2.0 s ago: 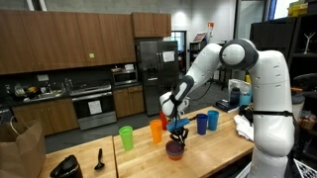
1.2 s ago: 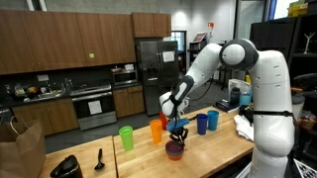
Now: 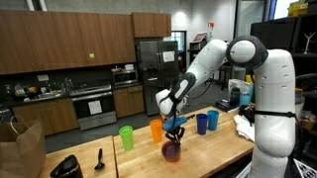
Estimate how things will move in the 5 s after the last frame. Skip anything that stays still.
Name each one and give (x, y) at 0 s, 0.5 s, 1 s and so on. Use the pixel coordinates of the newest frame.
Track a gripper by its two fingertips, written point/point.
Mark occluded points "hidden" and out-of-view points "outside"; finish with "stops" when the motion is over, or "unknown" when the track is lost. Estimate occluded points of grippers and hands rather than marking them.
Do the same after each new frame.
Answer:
gripper: (180, 145)/(179, 145) (178, 143)/(177, 143) (183, 143)/(177, 145) (190, 145)/(181, 147) (187, 147)/(186, 147) (187, 147)/(183, 148) (187, 144)/(176, 147) (184, 145)/(175, 147) (183, 147)/(177, 149) (183, 149)/(178, 151) (180, 150)/(178, 150)

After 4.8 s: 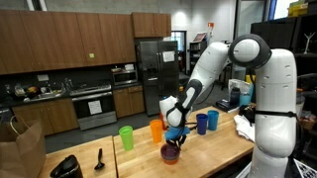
pink bowl: (170, 151) (169, 152) (168, 152) (166, 152) (164, 151) (163, 150) (164, 146) (167, 142) (172, 136) (179, 130) (184, 133)
green bowl: (170, 153) (169, 153) (168, 153) (167, 154) (165, 153) (164, 153) (166, 150) (168, 147) (174, 140) (180, 134) (185, 137)
orange bowl: (170, 156) (169, 156) (168, 157) (167, 157) (165, 157) stops
gripper: (180, 150)/(179, 150) (181, 149)/(176, 151) (178, 150)/(177, 150) (175, 148)/(174, 148) (172, 145)/(171, 146) (172, 146)/(171, 146) (173, 144)/(172, 144) (176, 140)/(175, 140) (182, 136)/(180, 136) (188, 129)/(187, 129) (195, 130)/(194, 129)

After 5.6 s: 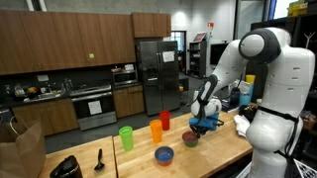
pink bowl: (190, 137) (191, 138) (191, 138) (190, 138) (189, 137) (187, 137) (185, 135) (181, 135) (179, 133) (178, 128) (185, 125)
green bowl: (190, 140) (191, 140) (191, 140) (190, 140) (189, 139) (187, 139) (185, 138) (182, 139) stops
gripper: (199, 137)/(198, 137) (202, 139)/(198, 139) (205, 139)/(195, 138) (200, 139)/(196, 138) (197, 138)/(196, 138) (196, 138)/(196, 137) (194, 136)/(194, 135) (190, 134)/(190, 134) (188, 134)/(188, 134) (184, 127)/(184, 127) (191, 125)/(191, 125)

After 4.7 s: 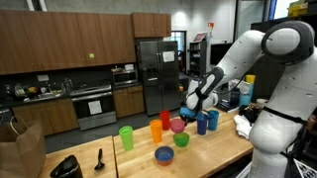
pink bowl: (177, 126) (189, 124) (194, 126) (196, 129) (196, 133) (196, 134) stops
gripper: (185, 126)/(184, 126) (196, 124)/(195, 124) (202, 125)/(202, 125) (204, 129)/(204, 129) (203, 133)/(202, 132) (200, 132)/(193, 130) (191, 137)/(178, 133) (189, 141)/(175, 138) stops

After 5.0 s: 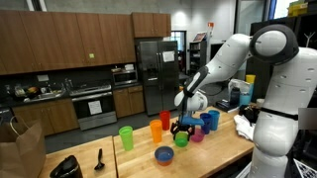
gripper: (188, 141)/(175, 139) (182, 144)/(170, 144) (177, 147)/(165, 149) (174, 149)/(166, 151) (171, 151)/(169, 152) (171, 149)/(166, 151) (168, 150)/(168, 150) (170, 149)/(165, 151) (168, 150)/(167, 150) (167, 150)/(167, 150) (163, 149)/(163, 149)

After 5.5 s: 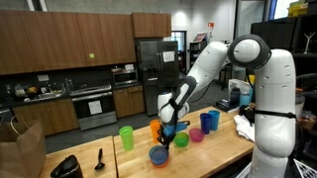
blue bowl: (158, 155) (162, 156) (163, 157) (162, 158) (163, 159) (162, 155) (162, 151) (163, 147) (163, 143) (173, 143) (182, 142)
orange bowl: (160, 159) (163, 159) (163, 160) (164, 162) (166, 163) (165, 164) (162, 164) stops
gripper: (166, 149)/(166, 149) (171, 150)/(170, 151) (171, 151)/(171, 151) (171, 153)/(171, 153) (172, 152)/(171, 153) (172, 151)/(171, 151) (171, 144)/(170, 145) (171, 143)/(170, 143) (170, 139)/(170, 139) (182, 136)/(182, 136) (191, 139)/(191, 139)

